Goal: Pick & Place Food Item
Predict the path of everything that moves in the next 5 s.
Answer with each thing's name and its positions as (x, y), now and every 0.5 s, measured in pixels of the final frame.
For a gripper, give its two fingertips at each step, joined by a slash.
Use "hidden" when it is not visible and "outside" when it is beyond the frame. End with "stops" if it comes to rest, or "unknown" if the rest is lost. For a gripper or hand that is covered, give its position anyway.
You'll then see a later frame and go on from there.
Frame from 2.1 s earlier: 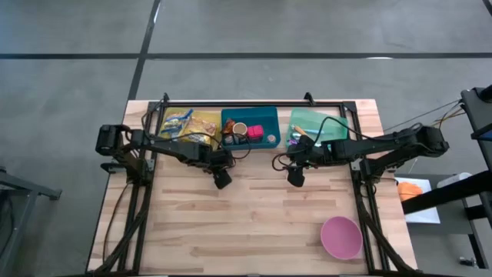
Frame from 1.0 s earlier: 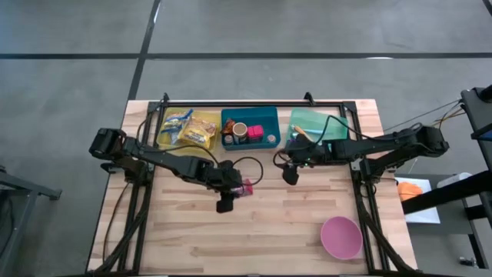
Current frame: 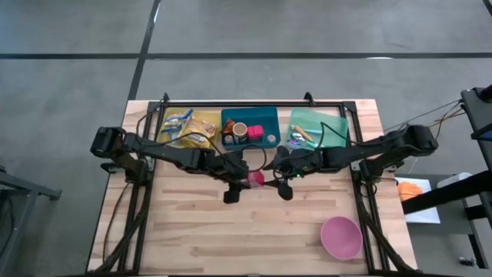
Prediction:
clear container with pink lid: (252, 179) (254, 178) (254, 177) (254, 177) (259, 169) (269, 134) (271, 123) (270, 121) stops
robot's left gripper: (251, 177)/(250, 188) (252, 175)/(251, 186) (253, 176)/(252, 187) (253, 177)/(252, 187) (249, 169)/(248, 189) (229, 158)/(234, 177) (226, 153)/(230, 171) (221, 153)/(224, 172) (211, 151)/(213, 171) stops
robot's right gripper: (262, 183)/(263, 171) (258, 185)/(258, 171) (256, 187)/(255, 173) (256, 185)/(256, 174) (259, 180)/(260, 170) (271, 136)/(276, 127) (272, 116)/(277, 109) (265, 113)/(271, 106) (267, 117)/(272, 111) (265, 124)/(270, 117) (265, 127)/(270, 120)

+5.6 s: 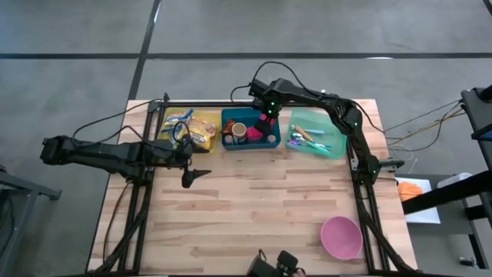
robot's left gripper: (209, 152)/(211, 172) (210, 151)/(212, 171) (210, 147)/(213, 167) (208, 133)/(214, 153) (204, 141)/(211, 159) (198, 147)/(202, 165) (198, 150)/(202, 168) stops
robot's right gripper: (263, 129)/(270, 117) (265, 124)/(273, 112) (267, 118)/(275, 104) (280, 133)/(284, 119) (290, 153)/(289, 137) (292, 164)/(289, 147) (294, 168)/(291, 151) (301, 179)/(295, 161) stops

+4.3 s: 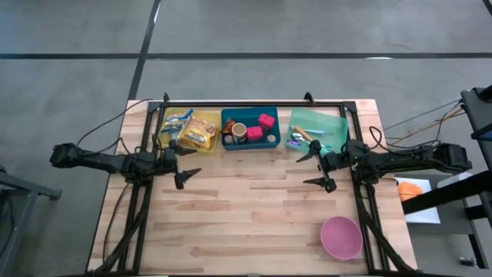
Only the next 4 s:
robot's right gripper: (302, 181)/(295, 163) (302, 179)/(295, 162) (302, 179)/(295, 162) (308, 181)/(300, 164) (315, 184)/(308, 165) stops

